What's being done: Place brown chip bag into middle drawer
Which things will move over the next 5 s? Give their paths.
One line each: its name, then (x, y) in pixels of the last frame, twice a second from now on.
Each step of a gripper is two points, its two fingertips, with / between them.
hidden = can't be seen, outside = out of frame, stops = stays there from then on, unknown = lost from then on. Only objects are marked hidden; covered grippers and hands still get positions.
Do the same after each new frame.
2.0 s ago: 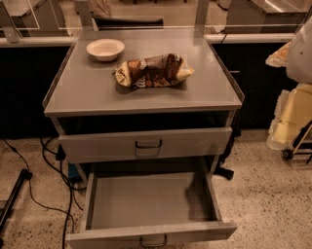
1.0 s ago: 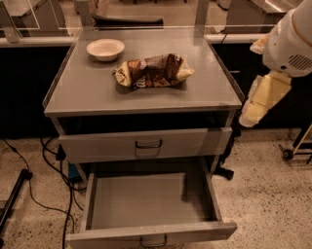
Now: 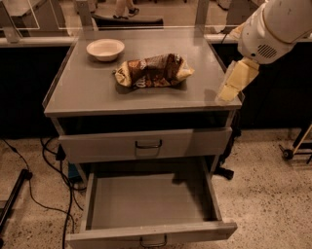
robot gripper: (221, 102)/(230, 34) (209, 96)/(220, 31) (198, 91)/(210, 28) (186, 87)/(200, 26) (176, 85)/(190, 27) (168, 85)/(181, 30) (161, 88)/(173, 34) (157, 89)/(168, 39) (154, 88)/(165, 45) (155, 81)/(163, 50) (156, 74)/(161, 55)

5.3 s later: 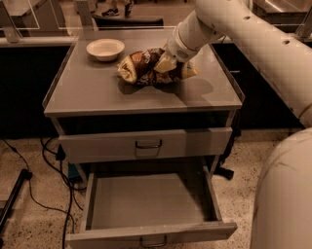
brown chip bag: (156, 68) (165, 62) (170, 62) (172, 65) (178, 77) (184, 98) (179, 132) (181, 137) (182, 143) (180, 157) (178, 171)
robot gripper: (156, 70)/(160, 58) (165, 64)/(169, 54) (171, 64)/(174, 53) (173, 66)/(177, 55) (179, 79)/(183, 66) (184, 100)/(188, 87) (179, 133)/(182, 122) (180, 139)/(183, 127) (181, 144)/(184, 133) (179, 158)/(182, 148) (177, 172)/(179, 163)

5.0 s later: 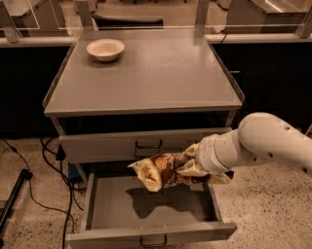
brown chip bag: (178, 171) (177, 173) (172, 182) (167, 185) (162, 187) (159, 186) (155, 181) (152, 180) (149, 178) stops
robot gripper: (177, 172)/(179, 163) (176, 174)/(178, 166) (172, 182)/(174, 174) (166, 185)/(168, 177) (161, 187)/(163, 179) (158, 186)/(160, 178) (155, 182)/(156, 175) (152, 180)/(154, 173) (149, 178)/(151, 172) stops

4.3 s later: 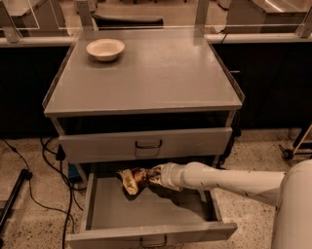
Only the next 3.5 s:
brown chip bag: (149, 180) (149, 180) (149, 182) (150, 184) stops
robot gripper: (150, 179)/(151, 173) (150, 180)/(151, 173) (149, 184)/(152, 168) (149, 191)/(156, 162) (151, 199)/(161, 160) (155, 196)/(165, 160) (160, 194)/(163, 167) (164, 192)/(161, 174)

